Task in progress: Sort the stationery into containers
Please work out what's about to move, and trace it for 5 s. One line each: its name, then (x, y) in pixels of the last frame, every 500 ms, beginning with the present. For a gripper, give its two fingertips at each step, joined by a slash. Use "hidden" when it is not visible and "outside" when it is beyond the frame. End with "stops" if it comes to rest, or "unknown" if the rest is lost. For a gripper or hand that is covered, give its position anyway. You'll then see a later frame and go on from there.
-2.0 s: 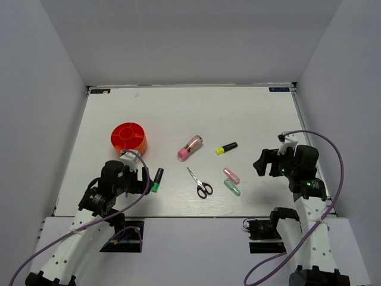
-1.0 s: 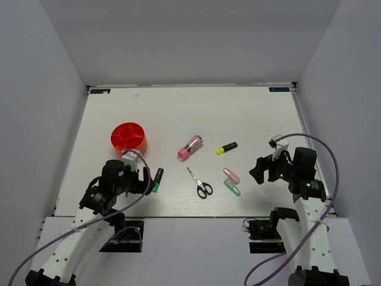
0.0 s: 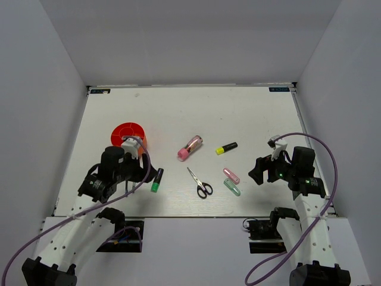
green-capped black highlighter: (157, 180) (157, 180) (157, 180) (157, 180) (157, 180) (157, 180) (157, 178) (157, 174) (158, 167) hidden hidden
robot's left gripper: (144, 170)/(157, 172) (155, 163)/(163, 167) (154, 164)/(163, 167) (157, 170)/(166, 172) (155, 174)/(164, 176) (155, 174)/(163, 176) (157, 174)/(162, 175) (155, 172)/(161, 174) (152, 150)/(158, 151) (131, 129)/(137, 129) (128, 125)/(134, 125)
robot's right gripper: (249, 173)/(264, 166) (248, 174)/(263, 167) (248, 174)/(262, 167) (248, 174)/(262, 168) (248, 174)/(262, 168) (248, 174)/(262, 168) (248, 174)/(262, 167) (248, 174)/(262, 167) (254, 171)/(254, 171) stops

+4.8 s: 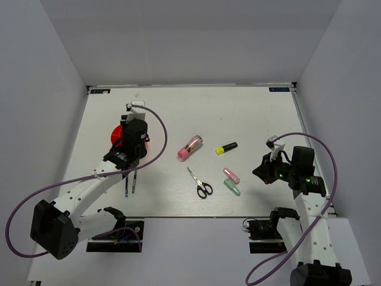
robot's left gripper: (127, 124)/(133, 124) (129, 124)/(135, 124) (131, 125)/(136, 125) (131, 128)/(136, 128) (130, 127)/(136, 127) (130, 130)/(136, 130) (130, 132)/(136, 132) (127, 132)/(137, 132) (129, 134)/(140, 134) (143, 169)/(159, 174) (142, 173)/(158, 180)
robot's right gripper: (253, 171)/(253, 171) (253, 171)/(253, 171) (251, 172)/(251, 172) (251, 172)/(251, 172) (251, 173)/(251, 173) (250, 173)/(250, 173) (250, 173)/(250, 173) (249, 174)/(251, 172) (246, 176)/(254, 170) (248, 172)/(252, 157) (242, 157)/(239, 143)

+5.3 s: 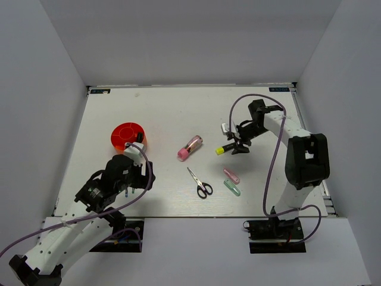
yellow-capped black highlighter: (226, 148) (226, 148) (226, 148) (226, 149) (226, 149) (213, 142) (180, 127) (156, 126) (134, 126) (127, 126) (125, 126)
robot's left gripper: (137, 172)/(154, 177) (135, 171)/(153, 176) (135, 171)/(153, 175) (135, 171)/(152, 175) (134, 170)/(152, 175) (129, 168)/(147, 171) (117, 160)/(136, 160) (105, 152)/(126, 149) (99, 152)/(120, 147) stops
robot's right gripper: (231, 154)/(228, 141) (224, 154)/(220, 143) (225, 156)/(221, 145) (225, 154)/(222, 147) (224, 153)/(222, 149) (214, 151)/(213, 146) (175, 128)/(176, 123) (140, 124)/(143, 120) (127, 125)/(130, 123) (122, 126)/(125, 123) (120, 124)/(123, 121)

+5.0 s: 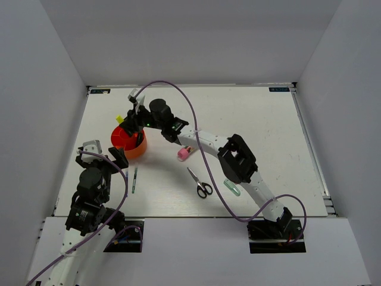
yellow-capped black highlighter: (125, 126) (126, 128) (125, 130) (124, 135) (123, 139) (124, 140) (124, 142) (124, 143) (125, 144) (126, 143) (129, 144)
robot's right gripper: (120, 124)/(123, 121) (121, 126)/(124, 123) (120, 129)/(123, 125) (119, 133)/(121, 129) (118, 139)/(119, 134) (118, 142)/(118, 137) (118, 143)/(118, 138) (119, 145)/(119, 139) stops

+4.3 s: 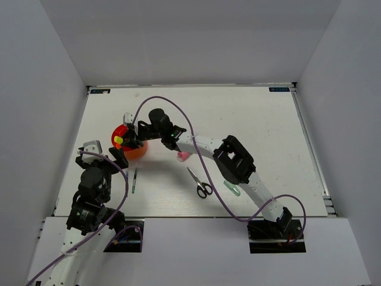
robot's left gripper: (99, 153)/(120, 148) (99, 153)/(120, 148) (99, 153)/(120, 148) (99, 153)/(120, 148) (102, 154)/(121, 150) (120, 154)/(133, 153) (136, 167)/(142, 167) (133, 173)/(139, 173) (132, 171)/(140, 171) (132, 173)/(135, 173) (130, 172)/(135, 172)
robot's right gripper: (120, 144)/(120, 138) (121, 143)/(121, 138) (123, 148)/(123, 141) (122, 150)/(123, 138) (123, 137)/(124, 127) (166, 133)/(174, 119) (212, 164)/(219, 157) (224, 158)/(226, 156) (232, 157)/(232, 157) stops

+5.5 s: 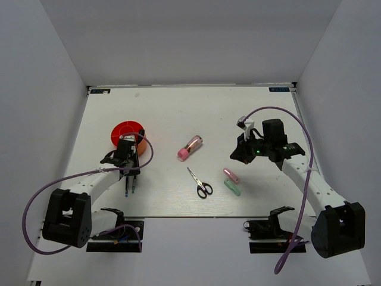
thin green pen: (135, 180) (135, 180) (135, 180) (136, 180) (137, 182) (139, 186) (141, 184) (140, 170) (131, 143) (115, 129) (112, 132)
robot's left gripper: (130, 171)/(136, 170) (132, 170)/(138, 170) (135, 169)/(139, 169) (135, 171)/(139, 170) (136, 171)/(138, 171) (138, 176)/(140, 175) (139, 173)/(141, 172) (141, 161)/(142, 160) (130, 129)/(132, 129) (111, 123)/(113, 122) (108, 124)/(110, 123)

